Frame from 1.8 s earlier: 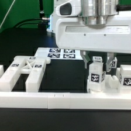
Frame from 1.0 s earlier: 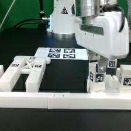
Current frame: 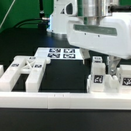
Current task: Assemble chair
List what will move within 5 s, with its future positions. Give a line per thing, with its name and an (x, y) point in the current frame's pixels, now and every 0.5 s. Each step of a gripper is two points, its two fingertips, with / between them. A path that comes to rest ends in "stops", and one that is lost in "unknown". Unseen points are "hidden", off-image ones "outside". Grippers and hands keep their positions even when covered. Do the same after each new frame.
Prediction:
gripper: (89, 66)/(109, 72) (83, 67)/(111, 70) (84, 68)/(112, 69) (91, 69)/(104, 69) (92, 68)/(104, 70) (96, 68)/(103, 71) (92, 67)/(104, 73) (85, 67)/(109, 73) (85, 69)/(113, 70) (84, 70)/(112, 69) (92, 70)/(104, 70)

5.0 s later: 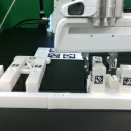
gripper: (92, 70)/(104, 70) (92, 69)/(104, 70) (93, 68)/(103, 71) (95, 68)/(103, 72) (87, 67)/(108, 74) (83, 68)/(110, 72) (84, 70)/(111, 70) (85, 71)/(109, 69) (91, 71)/(103, 70) (91, 70)/(103, 71) (94, 69)/(104, 72)

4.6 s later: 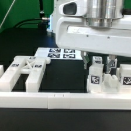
white chair leg: (96, 79) (97, 79) (97, 79) (97, 79) (97, 79) (97, 79) (97, 79) (94, 78) (92, 76) (89, 75) (89, 75)
white chair leg: (126, 79) (126, 79) (126, 80) (125, 80) (125, 80) (125, 80) (125, 80) (123, 79) (121, 79) (117, 78) (117, 78)
white chair seat: (108, 87) (108, 87) (108, 87) (108, 87) (108, 87) (108, 87) (107, 87) (106, 87) (105, 86) (103, 86) (103, 86)
gripper: (91, 69)/(103, 71) (94, 69)/(103, 72) (95, 68)/(101, 72) (87, 67)/(108, 74) (84, 69)/(112, 72) (83, 70)/(112, 71) (84, 71)/(107, 70) (89, 70)/(102, 71) (87, 67)/(98, 69) (80, 65)/(100, 69) (78, 58)/(105, 62)

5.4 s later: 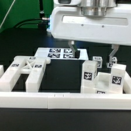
white chair leg: (89, 75) (89, 75) (89, 75) (89, 75) (89, 75) (89, 75) (90, 73) (90, 66) (83, 54) (73, 56) (73, 64)
white chair leg: (117, 78) (117, 78) (117, 78) (117, 78) (117, 78) (117, 78) (119, 77) (119, 70) (113, 57) (103, 59) (101, 65)
white chair seat: (103, 86) (103, 86) (103, 86) (103, 86) (103, 86) (102, 85) (103, 83) (102, 77) (96, 64) (87, 62) (87, 60)
gripper: (80, 58)/(107, 62) (81, 66)/(105, 69) (75, 71)/(99, 75) (74, 75)/(97, 79) (73, 80)/(97, 84) (77, 82)/(95, 85) (85, 84)/(86, 84) (84, 72)/(85, 72) (78, 63)/(80, 63) (69, 56)/(70, 56) (66, 56)/(67, 56)

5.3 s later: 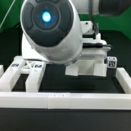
white chair leg: (72, 68) (70, 72) stops
white chair leg: (100, 69) (87, 79) stops
gripper: (68, 56)/(69, 56) (63, 58)/(75, 58) (52, 55)/(74, 55) (44, 45)/(67, 45) (41, 50)/(66, 50) (27, 62)/(53, 60) (22, 65)/(48, 64) (23, 73)/(47, 72) (23, 76)/(47, 76) (24, 84)/(48, 83) (29, 84)/(42, 84)

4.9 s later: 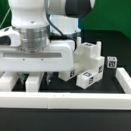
white chair backrest: (25, 73) (26, 61) (30, 34) (40, 32) (53, 27) (72, 23) (82, 25) (88, 28) (90, 32) (90, 34) (90, 34)
gripper: (28, 84)/(43, 84) (30, 80)/(41, 80) (36, 48)/(47, 47) (40, 43)/(52, 43) (48, 37)/(58, 38) (74, 30)/(84, 31) (79, 33)/(89, 34) (81, 35)/(91, 37) (85, 40)/(95, 42) (85, 42)/(95, 44) (85, 42)/(95, 44)

